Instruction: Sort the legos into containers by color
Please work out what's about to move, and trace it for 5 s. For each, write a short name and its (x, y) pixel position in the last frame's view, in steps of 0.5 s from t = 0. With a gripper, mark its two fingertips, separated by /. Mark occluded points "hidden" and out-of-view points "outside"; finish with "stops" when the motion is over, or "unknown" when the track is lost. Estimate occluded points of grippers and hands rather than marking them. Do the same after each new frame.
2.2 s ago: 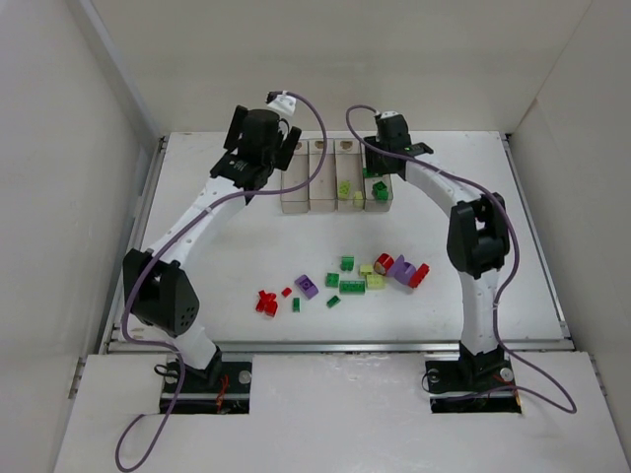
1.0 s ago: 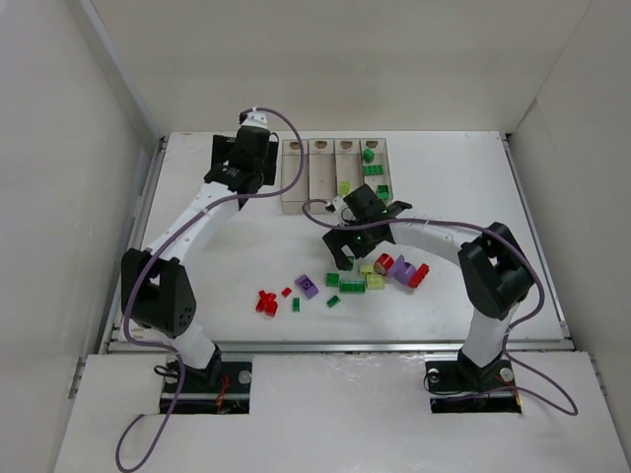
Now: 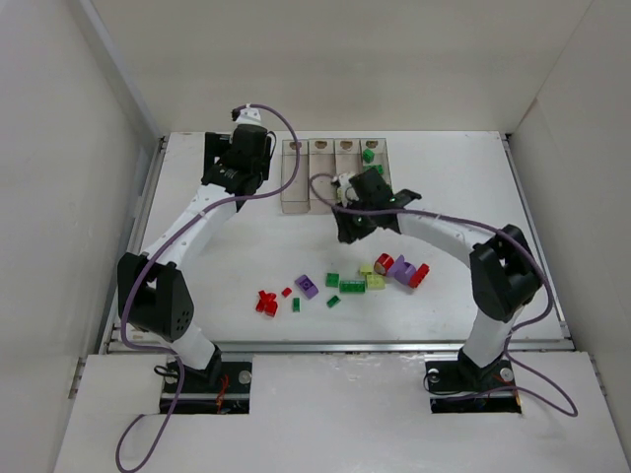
flat green square brick: (332, 280) (332, 280) (332, 280) (332, 280) hidden hidden hidden (376, 170) stops
robot's left gripper: (213, 163)/(250, 165) (213, 172)/(250, 176) (214, 172)/(251, 175) (216, 172)/(253, 176) stops
robot's right gripper: (342, 238)/(352, 233) (375, 163)/(386, 163) (366, 173)/(395, 168) (330, 280)/(344, 253) (326, 288)/(334, 269) (330, 263)/(336, 254) (370, 160)/(380, 159) (363, 174)/(393, 169) (329, 292)/(341, 263) (346, 294)/(357, 265) (347, 288)/(351, 278)

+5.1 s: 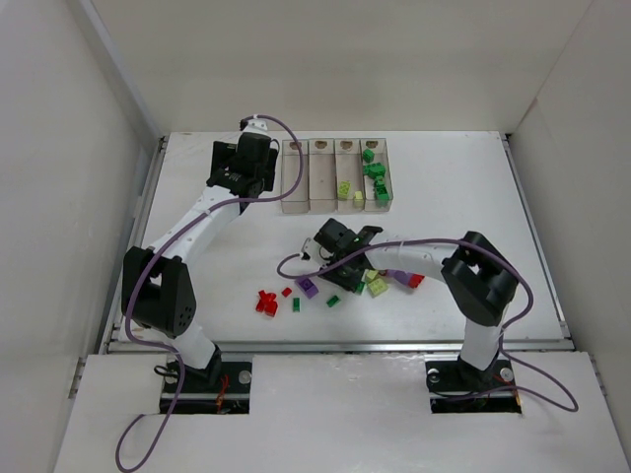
long green brick: (352, 285) hidden (371, 168) hidden (369, 183) (369, 183) (369, 183) (369, 183) hidden (369, 183) hidden
robot's left gripper: (221, 173)/(257, 177) (221, 173)/(257, 177) (219, 173)/(256, 177) (217, 173)/(254, 177) (217, 169)/(254, 170) (221, 171)/(257, 172) (220, 171)/(256, 172) (212, 167)/(249, 169) (210, 168)/(247, 170) stops
robot's right gripper: (347, 287)/(351, 278) (371, 187)/(381, 185) (364, 161)/(393, 159) (329, 216)/(356, 196) (321, 308)/(344, 284) (318, 319)/(339, 297) (317, 314)/(332, 296) (327, 294)/(329, 292) (341, 252)/(344, 250) (376, 158)/(381, 157) (361, 182)/(392, 173)

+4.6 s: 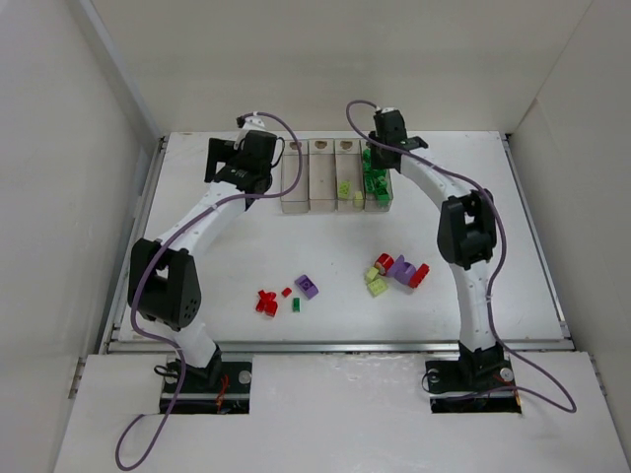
purple rectangular brick: (307, 286) (307, 286) (307, 286) (310, 282) (313, 259) (315, 223) (317, 194) stops
red rounded flower brick: (384, 263) (384, 263) hidden hidden hidden hidden (384, 263) (384, 263) (384, 264) (385, 263) (368, 206)
purple curved brick: (396, 267) (396, 267) (396, 267) hidden hidden hidden (396, 267) (396, 267) (396, 268) (395, 270) (375, 215)
purple oval brick: (406, 273) (406, 273) (406, 273) (406, 273) (406, 273) (406, 273) (406, 273) (406, 273) (406, 274) (403, 278) (382, 224)
long red brick: (419, 275) (419, 275) (419, 275) (419, 275) (419, 275) (419, 275) (419, 275) (419, 275) (419, 277) (415, 284) (390, 234)
robot's left gripper: (209, 170)/(244, 173) (207, 170)/(242, 173) (202, 171)/(238, 171) (184, 177)/(218, 175) (179, 178)/(214, 175) (179, 179)/(214, 176) (179, 179)/(214, 175) (181, 179)/(216, 176) (183, 177)/(218, 173) stops
robot's right gripper: (375, 163)/(384, 162) (352, 192)/(382, 180) (309, 282)/(329, 258) (299, 288)/(311, 271) (307, 241)/(316, 235) (321, 155)/(331, 154) (311, 168)/(338, 166) (360, 201)/(391, 194) (367, 262)/(389, 252) (380, 268)/(391, 263) (364, 227)/(376, 223)

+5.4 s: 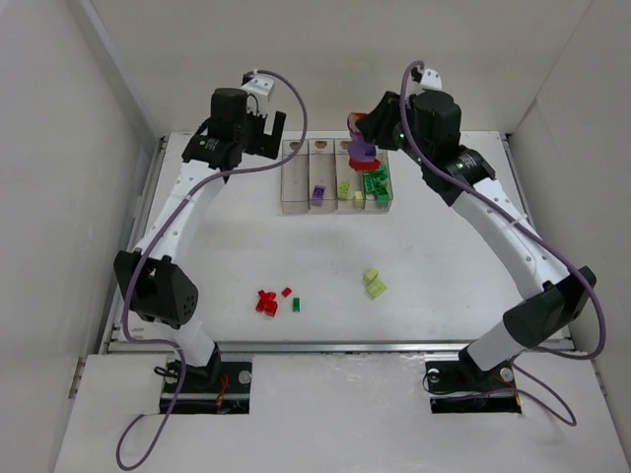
red rounded flower brick: (357, 122) (337, 101) (337, 108) (336, 110) (327, 117) (304, 140) (295, 174) (297, 196) stops
purple curved brick: (359, 139) (337, 117) (336, 124) (339, 139) (345, 176) (335, 216) (330, 234) stops
purple oval brick: (362, 151) (338, 131) (337, 139) (339, 152) (341, 186) (333, 226) (330, 242) stops
long red brick: (365, 164) (339, 146) (338, 150) hidden (350, 193) (369, 217) (377, 228) (377, 228) (377, 228) (364, 217) (325, 184)
robot's left gripper: (239, 131)/(275, 143) (297, 123)/(324, 149) (327, 133)/(355, 155) (327, 141)/(341, 150) (328, 144)/(350, 160) (262, 158)/(287, 166) (237, 172)/(264, 178) (236, 173)/(264, 179) (242, 178)/(268, 184) (247, 178)/(273, 185) (231, 178)/(260, 182)
robot's right gripper: (357, 122)/(370, 124) (339, 100)/(351, 103) (338, 108)/(350, 112) (336, 112)/(348, 116) (333, 111)/(344, 116) (313, 128)/(323, 131) (287, 164)/(303, 167) (306, 166)/(335, 167) (369, 239)/(396, 237) (372, 231)/(383, 229) (309, 149)/(320, 148)

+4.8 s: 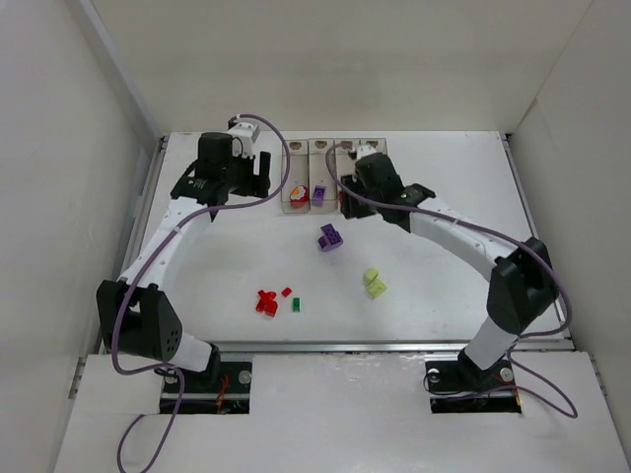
purple curved brick: (330, 234) (330, 234) (330, 234) (330, 234) (331, 230) (332, 214) hidden hidden hidden (331, 139) (325, 174)
purple oval brick: (330, 242) (330, 242) (330, 242) (330, 242) (330, 239) (330, 220) (323, 198) (310, 182) (303, 174) hidden hidden
long red brick: (343, 200) (294, 156) (297, 174) (300, 175) (302, 175) (302, 175) hidden hidden hidden (302, 175) (302, 175)
robot's left gripper: (241, 177)/(268, 183) (223, 178)/(252, 181) (222, 178)/(251, 181) (228, 181)/(256, 184) (229, 182)/(257, 185) (241, 182)/(266, 191) (265, 161)/(290, 198) (289, 169)/(307, 203) (296, 178)/(302, 190) (267, 211)/(273, 219) (267, 209)/(274, 217)
robot's right gripper: (343, 208)/(354, 205) (289, 163)/(299, 164) (282, 164)/(309, 163) (318, 223)/(345, 211) (326, 239)/(335, 234) (324, 235)/(333, 231) (316, 167)/(325, 164) (301, 178)/(308, 175) (298, 182)/(305, 179) (326, 142)/(335, 141) (318, 174)/(328, 175)

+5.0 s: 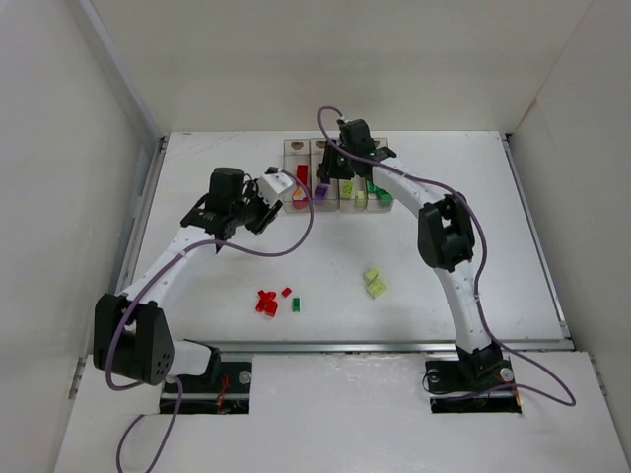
small lime brick: (371, 275) (371, 275) (371, 275) (371, 275) (371, 275) (371, 275) hidden hidden (350, 168) stops
robot's left gripper: (267, 209)/(274, 217) (288, 172)/(295, 179) (321, 161)/(328, 167) (301, 140)/(328, 159) (263, 140)/(301, 153) (262, 170)/(298, 184) (253, 179)/(289, 193) (236, 186)/(273, 198) (236, 188)/(274, 200) (240, 190)/(277, 203) (241, 191)/(277, 205)
robot's right gripper: (318, 174)/(328, 175) (321, 147)/(349, 150) (363, 151)/(393, 154) (372, 165)/(404, 166) (354, 258)/(384, 249) (361, 279)/(377, 273) (344, 242)/(356, 238) (347, 162)/(365, 161) (350, 173)/(380, 166) (355, 286)/(379, 268) (364, 296)/(389, 278)

